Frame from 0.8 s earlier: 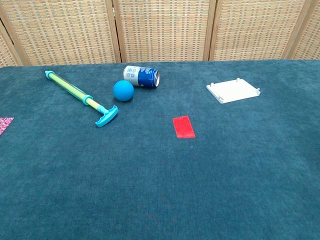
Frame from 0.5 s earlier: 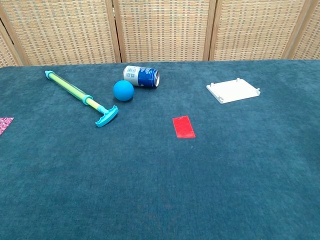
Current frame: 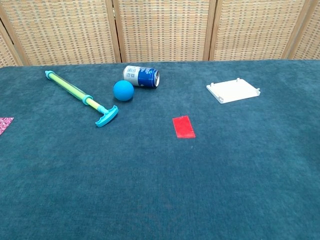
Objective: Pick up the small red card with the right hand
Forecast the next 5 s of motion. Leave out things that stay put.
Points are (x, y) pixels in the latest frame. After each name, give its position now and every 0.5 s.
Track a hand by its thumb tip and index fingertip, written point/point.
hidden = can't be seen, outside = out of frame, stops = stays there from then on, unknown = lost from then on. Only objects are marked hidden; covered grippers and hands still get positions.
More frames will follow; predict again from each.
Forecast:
small red card: (183, 127) (183, 127) (183, 127) (183, 127) (183, 127) (183, 127) (183, 127) (183, 127) (187, 119) (183, 127) (183, 127)
right robot hand: outside outside outside (261, 128)/(242, 65) (208, 131)/(196, 75) (194, 136)/(185, 85) (187, 140)/(182, 93) (183, 137)/(178, 95) (186, 104)/(176, 74) (190, 118)/(182, 74) (190, 136)/(182, 87)

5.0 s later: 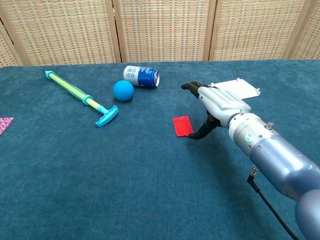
small red card: (183, 127) (183, 127) (183, 126) (183, 125) (184, 124) (183, 123) (181, 119) (179, 106) (170, 83) (195, 62) (244, 64)
right robot hand: (190, 136)/(182, 87) (184, 137)/(179, 93) (180, 138)/(177, 101) (180, 134)/(181, 119) (184, 131)/(183, 121) (185, 129)/(183, 122) (180, 122)/(179, 115) (175, 105)/(174, 97) (174, 80)/(174, 72) (206, 59)/(206, 49) (261, 63)/(261, 51)

